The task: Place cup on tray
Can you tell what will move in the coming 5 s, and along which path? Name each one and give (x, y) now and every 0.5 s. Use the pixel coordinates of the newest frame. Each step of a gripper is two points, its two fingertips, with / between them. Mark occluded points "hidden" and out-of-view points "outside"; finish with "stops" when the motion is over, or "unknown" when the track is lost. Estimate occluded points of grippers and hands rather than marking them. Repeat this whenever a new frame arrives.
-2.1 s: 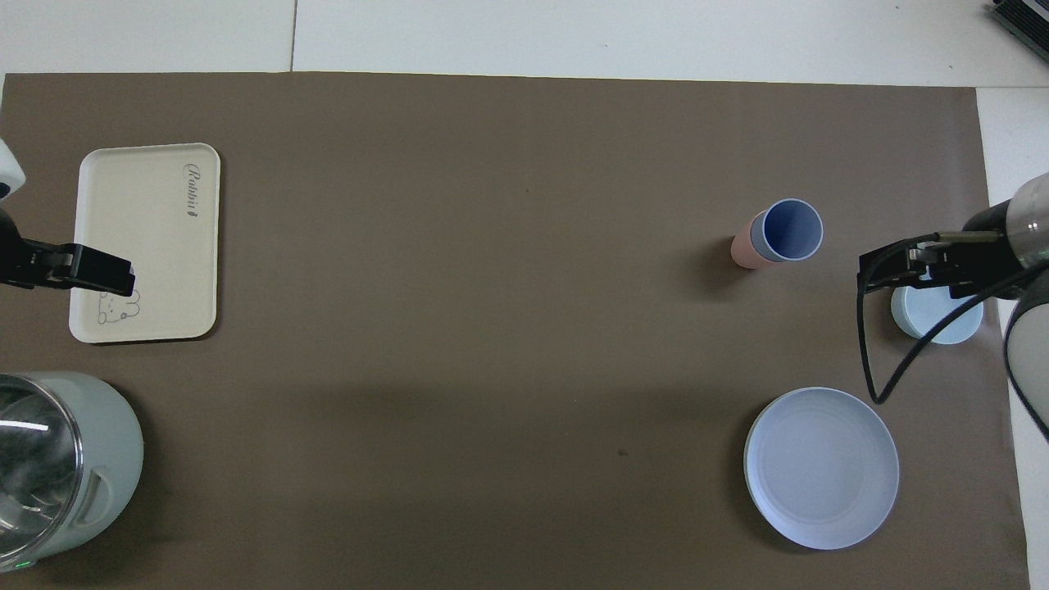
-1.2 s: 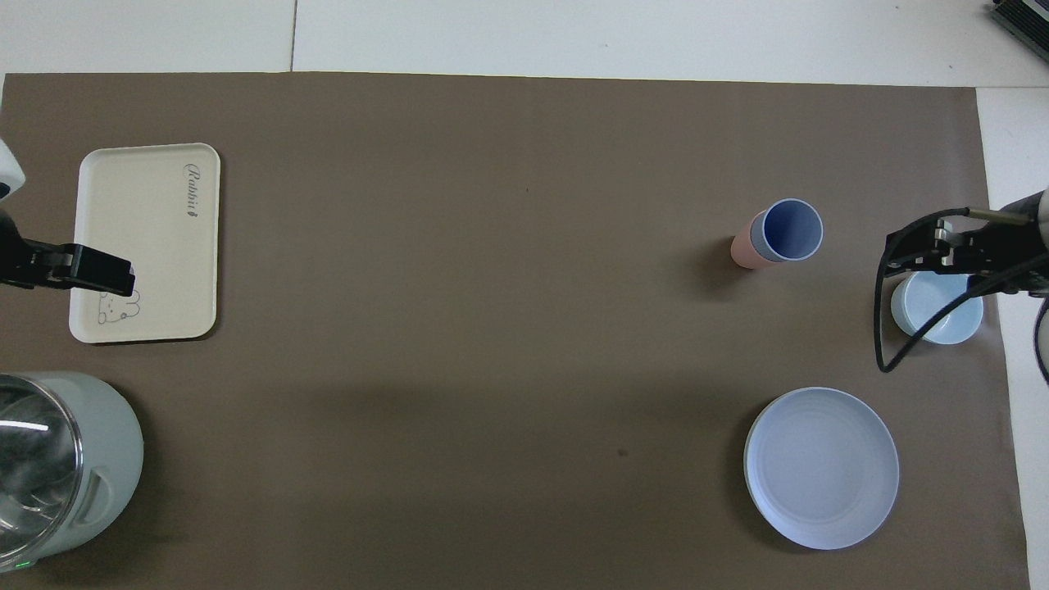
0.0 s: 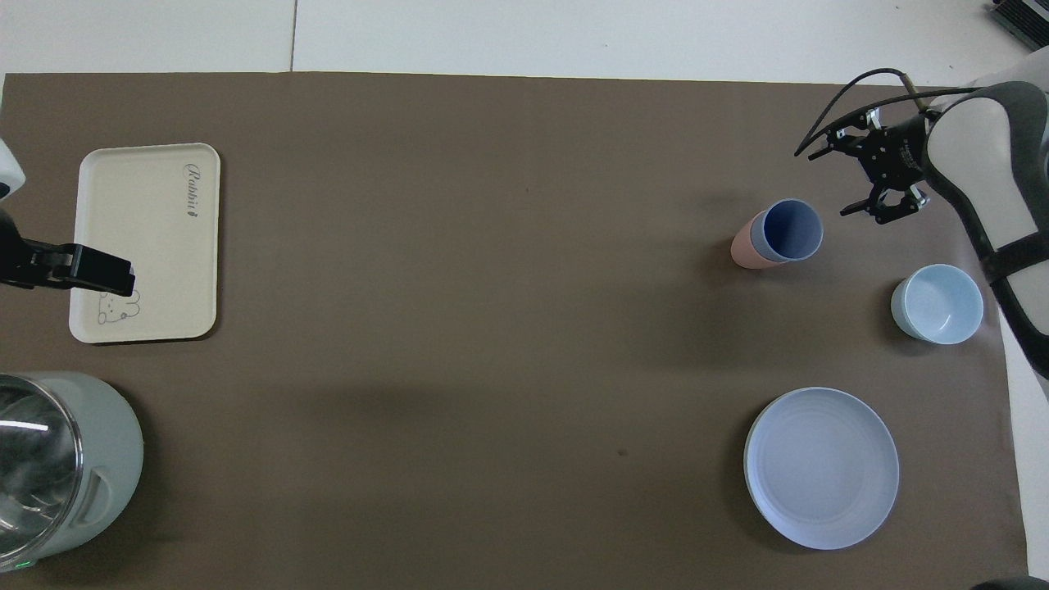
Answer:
blue cup: (782, 234) (782, 234) (782, 234) (771, 235) (741, 243) (679, 264) (600, 286) (536, 289) (514, 282) stops
pink cup: (770, 239) (770, 239) (770, 239) (762, 240) (735, 248) (677, 267) (604, 287) (546, 290) (527, 283) stops
robot's left gripper: (124, 284)/(32, 278) (124, 284)/(32, 278) (124, 284)/(32, 278) (124, 284)/(32, 278) (124, 284)/(32, 278) (124, 284)/(32, 278) (125, 285)/(32, 279) (197, 268)/(108, 279) (410, 245)/(328, 274) (500, 261)/(429, 289) (484, 277)/(469, 283)
robot's right gripper: (844, 207)/(814, 156) (809, 237)/(782, 190) (785, 260)/(761, 212) (761, 266)/(742, 216) (729, 279)/(713, 235) (669, 304)/(645, 256) (611, 326)/(586, 273) (541, 330)/(525, 272) stops

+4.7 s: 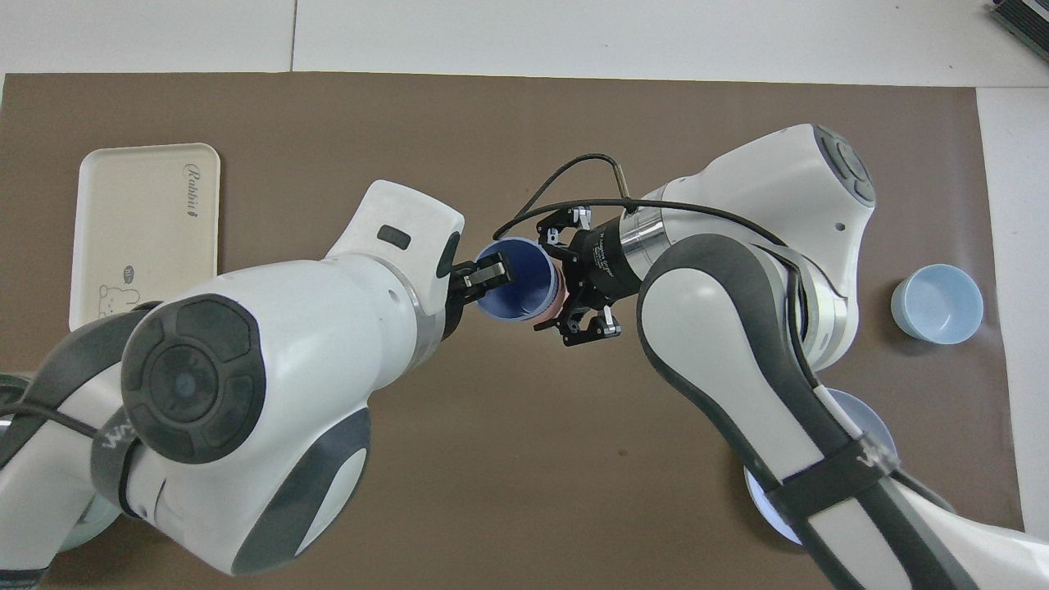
blue cup: (518, 280) (517, 273) (481, 260) (305, 227) (99, 203) (96, 226) (116, 237) stops
pink cup: (531, 282) (537, 278) (550, 271) (600, 252) (679, 236) (737, 234) (772, 240) (773, 254) (771, 261) stops
robot's left gripper: (498, 268)/(448, 289) (487, 282)/(481, 284) (458, 269)/(453, 271) (255, 229)/(251, 232) (35, 214)/(31, 216) (47, 227)/(44, 229) (83, 228)/(58, 235) (61, 226)/outside (199, 293)/(121, 278) (210, 286)/(127, 279) (143, 255)/(46, 252)
robot's right gripper: (538, 323)/(524, 265) (543, 321)/(529, 263) (549, 315)/(537, 256) (606, 284)/(597, 225) (669, 269)/(663, 219) (721, 262)/(718, 216) (758, 266)/(756, 220) (757, 284)/(753, 239) (755, 294)/(748, 245) (794, 299)/(782, 243) (870, 297)/(830, 258)

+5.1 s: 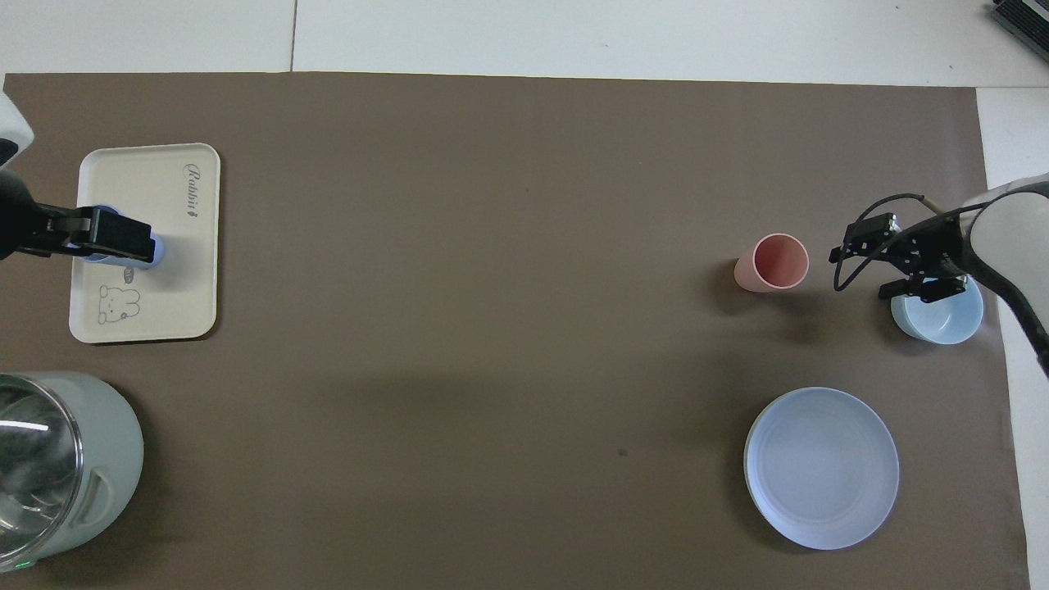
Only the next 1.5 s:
robot's left gripper: (144, 251)/(47, 247) (161, 247)/(70, 236) (166, 244)/(76, 236) (163, 259)/(72, 249)
robot's right gripper: (876, 292)/(832, 258) (885, 284)/(818, 276) (911, 269)/(831, 273) (970, 276)/(879, 281)

